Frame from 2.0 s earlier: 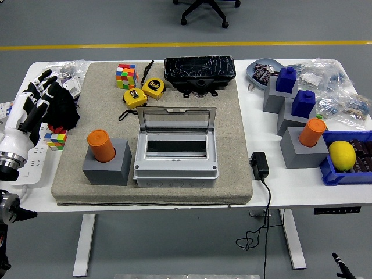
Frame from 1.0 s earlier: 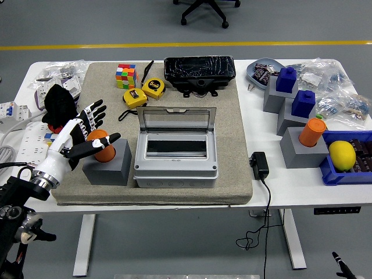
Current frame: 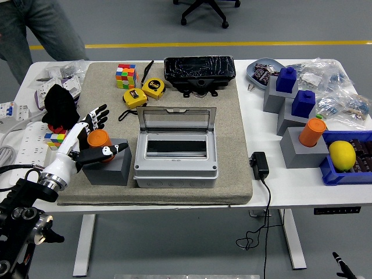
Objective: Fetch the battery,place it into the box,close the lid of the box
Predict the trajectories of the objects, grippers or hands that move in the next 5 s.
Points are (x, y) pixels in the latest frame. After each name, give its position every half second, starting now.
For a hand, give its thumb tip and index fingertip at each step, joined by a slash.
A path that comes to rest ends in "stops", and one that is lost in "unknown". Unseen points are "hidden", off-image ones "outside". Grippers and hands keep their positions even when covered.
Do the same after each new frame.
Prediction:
orange cylindrical battery: (101, 146) (104, 145) (102, 146) (101, 147) (99, 145) (96, 143) (88, 136) (85, 126) (118, 120) (172, 138) (193, 143)
left robot hand: (127, 145)/(106, 105) (132, 147)/(115, 112) (130, 142)/(120, 129) (131, 143)/(116, 141) (129, 137)/(112, 138) (125, 132)/(107, 134) (116, 120)/(96, 125) (114, 106)/(90, 113) (152, 117)/(130, 116) (203, 147)/(186, 140) (221, 153)/(205, 145)
human hand on the right: outside (156, 37)/(160, 41) (164, 80)/(167, 91) (170, 106)/(168, 119) (171, 108)/(168, 124) stops
human hand on the left: outside (49, 22)/(52, 30) (110, 17)/(112, 23) (123, 15)/(124, 20) (127, 15)/(128, 20) (125, 19)/(126, 25) (123, 20)/(124, 26) stops

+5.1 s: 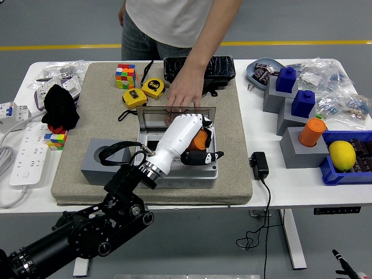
orange cylindrical battery: (196, 143) (192, 142) (190, 143) (182, 147) (173, 149) (171, 149) (171, 150) (181, 151) (180, 153) stops
left robot hand: (223, 153)/(208, 145) (222, 152)/(204, 143) (230, 150)/(205, 141) (231, 149)/(213, 132) (234, 137)/(224, 113) (237, 110)/(228, 87) (206, 71)/(192, 52) (190, 91)/(165, 73) (181, 100)/(158, 87) (186, 107)/(157, 101) (190, 118)/(158, 113)
human hand on the right: (170, 108)/(167, 124) (170, 107)/(167, 124) (170, 107)/(167, 124) (170, 107)/(167, 124) (182, 105)/(182, 121) (213, 101)/(217, 113) (169, 142)/(154, 143) (235, 133)/(228, 142) (174, 107)/(169, 118) (170, 107)/(167, 120) (167, 108)/(166, 120)

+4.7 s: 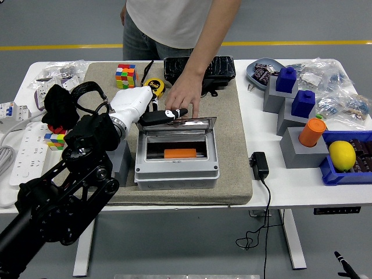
left robot hand: (187, 111)/(156, 108) (191, 122)/(159, 116) (193, 121)/(163, 116) (180, 105)/(156, 102) (109, 65)/(103, 49) (31, 71)/(56, 60) (9, 78)/(36, 75) (10, 82)/(35, 80) (8, 82)/(33, 81) (4, 80)/(30, 79) (1, 78)/(27, 77)
right robot hand: (336, 252)/(339, 274) (336, 252)/(339, 273) (336, 251)/(339, 272) (336, 252)/(338, 273) (333, 252)/(336, 274) (331, 250)/(334, 271) (329, 266)/(332, 277) (326, 268)/(329, 278) (324, 267)/(327, 278) stops
human hand on the right: (169, 105)/(167, 118) (166, 109)/(166, 122) (165, 107)/(170, 121) (149, 91)/(158, 104) (63, 37)/(73, 40) outside outside outside outside outside outside

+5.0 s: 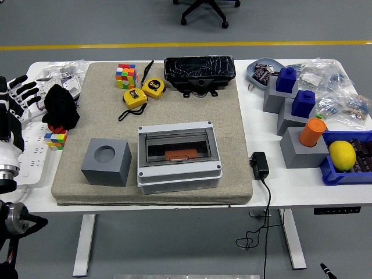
left robot hand: (1, 78)/(27, 77) (22, 73)/(44, 73) (47, 79)/(46, 75) (42, 70)/(47, 75) (64, 85)/(40, 66) (70, 88)/(48, 68) (53, 78)/(56, 71) (42, 76)/(50, 69) (40, 75)/(49, 69) (39, 74)/(49, 69) (40, 73)/(55, 70)
right robot hand: (322, 264)/(325, 278) (324, 263)/(327, 278) (320, 263)/(324, 278) (319, 259)/(323, 278) (319, 257)/(322, 278) stops

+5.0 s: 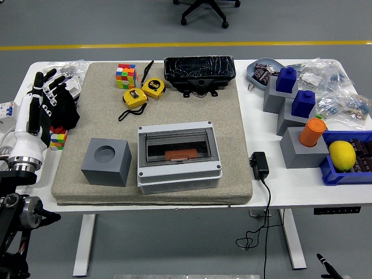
left robot hand: (40, 73)/(55, 70) (40, 73)/(57, 69) (41, 73)/(58, 70) (40, 73)/(59, 70) (39, 72)/(58, 70) (39, 72)/(57, 69) (38, 71)/(56, 68) (45, 72)/(56, 68) stops

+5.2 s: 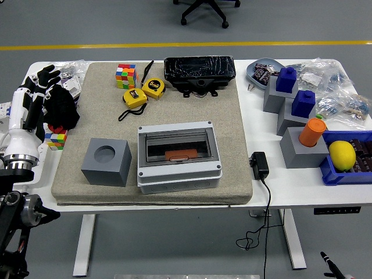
left robot hand: (46, 71)/(53, 66) (46, 70)/(53, 65) (46, 70)/(52, 64) (46, 74)/(51, 69) (44, 76)/(49, 71) (40, 71)/(44, 66) (41, 71)/(43, 67) (52, 77)/(47, 73) (57, 82)/(52, 77) (62, 83)/(55, 78) (59, 80)/(52, 78)

